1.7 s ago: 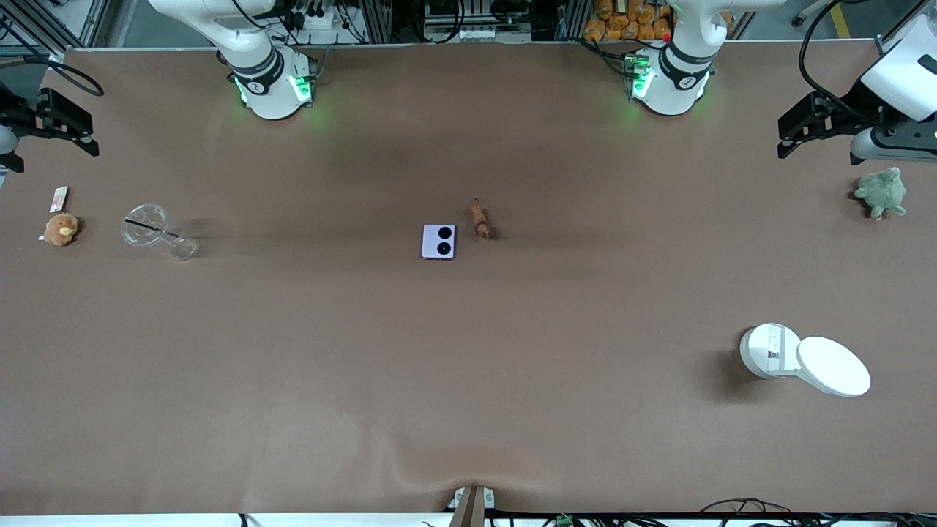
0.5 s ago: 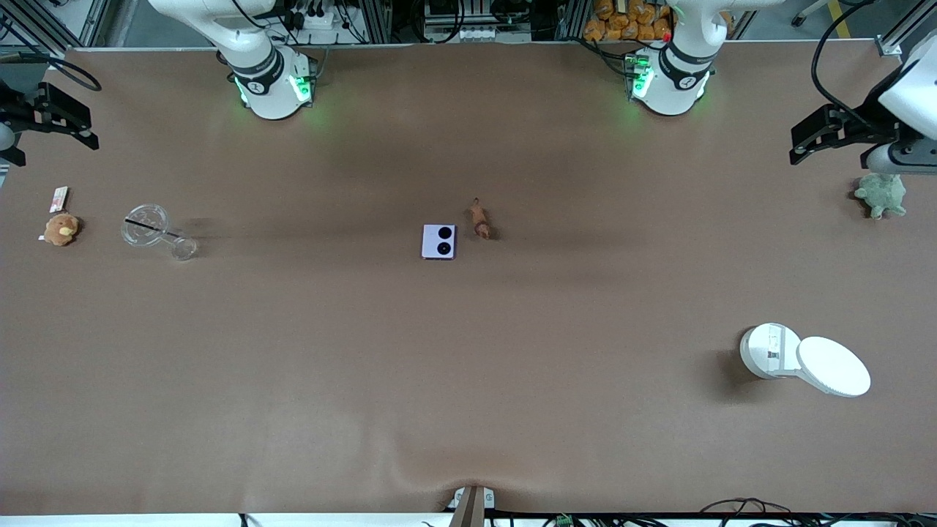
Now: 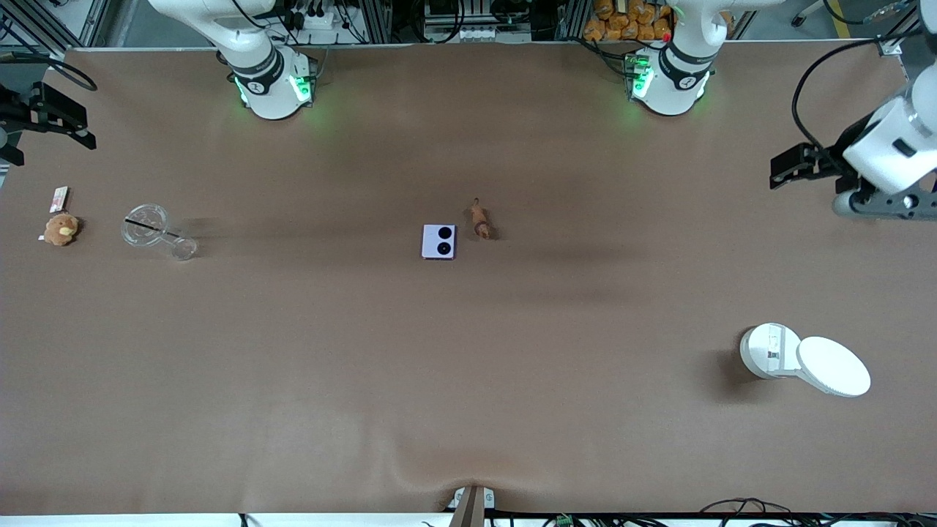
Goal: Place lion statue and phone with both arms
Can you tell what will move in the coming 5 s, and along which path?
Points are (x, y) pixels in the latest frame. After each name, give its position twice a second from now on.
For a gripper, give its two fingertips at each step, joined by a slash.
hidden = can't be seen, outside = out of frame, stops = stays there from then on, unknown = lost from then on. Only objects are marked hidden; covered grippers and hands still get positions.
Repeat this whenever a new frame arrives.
robot's left gripper: (775, 184)/(836, 186) (771, 191)/(831, 193) (753, 221)/(808, 223) (707, 231)/(759, 231) (590, 218)/(638, 209) (515, 203)/(560, 197) (483, 205)/(522, 198) (472, 235)/(508, 225) (468, 235)/(504, 226) (475, 232)/(495, 226) (481, 237)/(495, 231)
robot's right gripper: (26, 159)/(93, 144) (27, 160)/(94, 144) (27, 160)/(93, 145) (26, 161)/(93, 146) (27, 161)/(93, 146) (29, 163)/(94, 148) (29, 163)/(95, 148) (30, 164)/(95, 148) (50, 181)/(111, 166) (80, 197)/(135, 182) (133, 198)/(185, 187)

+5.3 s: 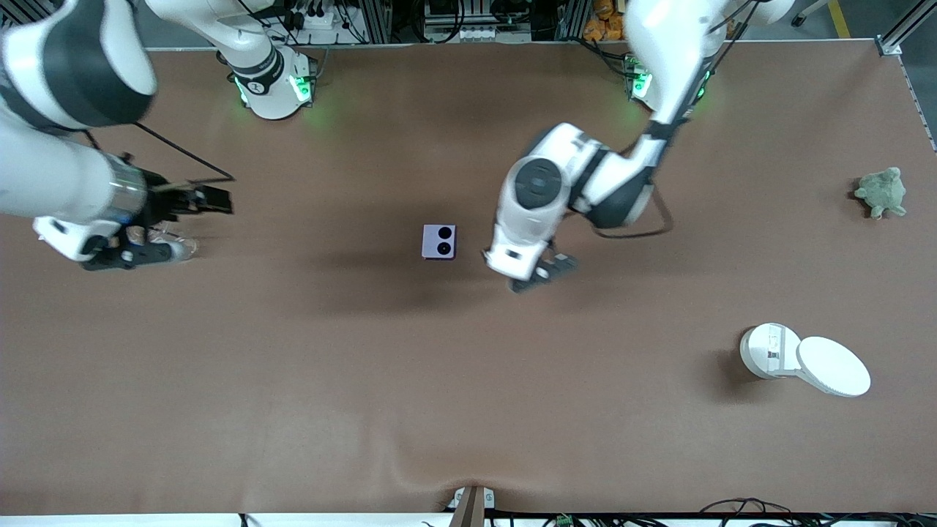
brown lion statue: hidden (591, 290) (634, 299) (675, 314) (707, 330) (712, 336) (711, 339) stops
lavender flip phone: (438, 242) (438, 242) (438, 242) (438, 242) (438, 242) (438, 242) (437, 242) (436, 242) (432, 241) (382, 239) (312, 247)
robot's left gripper: (507, 262)/(522, 255) (596, 312)/(611, 304) (621, 315)/(639, 312) (690, 328)/(708, 328) (699, 345)/(716, 345) (707, 348)/(725, 348) (704, 349)/(725, 349) (693, 349)/(737, 348) (754, 347)/(808, 343) (758, 264)/(818, 264) (767, 199)/(832, 205)
robot's right gripper: (179, 215)/(230, 208) (288, 227)/(334, 224) (356, 240)/(399, 239) (395, 243)/(434, 243) (405, 246)/(442, 248) (415, 245)/(451, 248) (419, 245)/(454, 248) (422, 245)/(455, 248) (414, 242)/(445, 246) (361, 237)/(394, 246) (295, 248)/(329, 254)

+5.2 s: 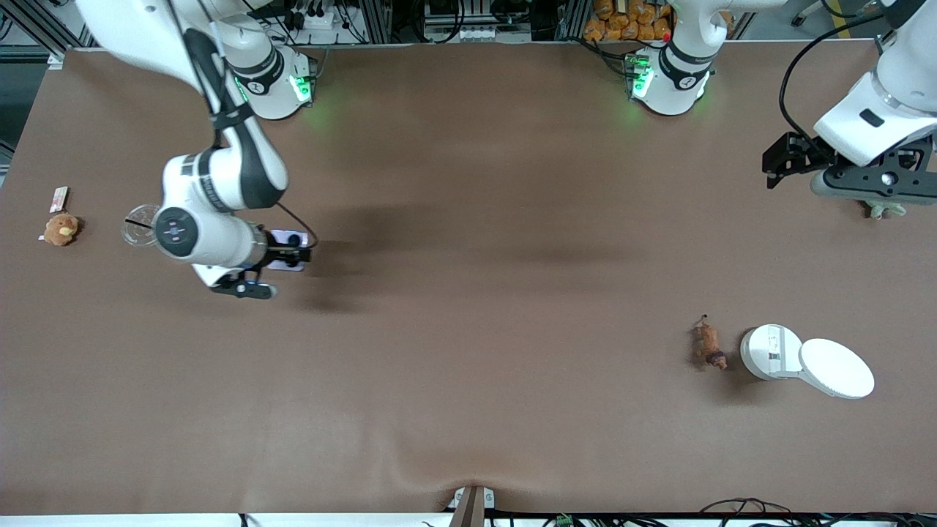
lavender flip phone: (288, 250) (257, 250) (242, 249) stops
robot's left gripper: (771, 186)/(838, 191) (778, 177)/(845, 179) (785, 182)/(849, 181) (798, 171)/(861, 171) (802, 169)/(868, 172) stops
robot's right gripper: (272, 252)/(305, 256) (218, 256)/(250, 259) (223, 252)/(254, 253) (223, 250)/(254, 250) (219, 249)/(255, 250) (172, 267)/(216, 265) (133, 268)/(196, 255) (87, 225)/(151, 223) (60, 174)/(116, 185) (78, 151)/(132, 161) (59, 157)/(116, 166)

